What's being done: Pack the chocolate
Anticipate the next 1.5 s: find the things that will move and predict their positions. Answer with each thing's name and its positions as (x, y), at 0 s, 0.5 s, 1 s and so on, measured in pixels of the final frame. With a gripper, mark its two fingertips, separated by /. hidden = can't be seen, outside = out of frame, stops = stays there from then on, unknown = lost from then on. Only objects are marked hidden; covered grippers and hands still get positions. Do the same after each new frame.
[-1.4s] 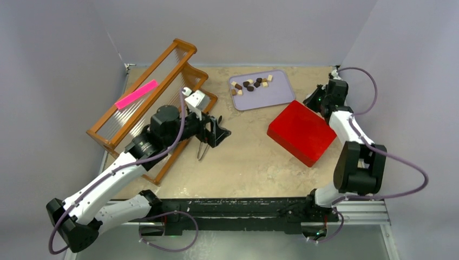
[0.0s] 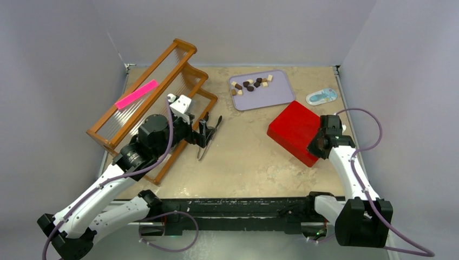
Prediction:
robot's right gripper: (310, 152)/(310, 152) (314, 151)/(314, 151) (313, 141)/(314, 142) (304, 122)/(325, 127)

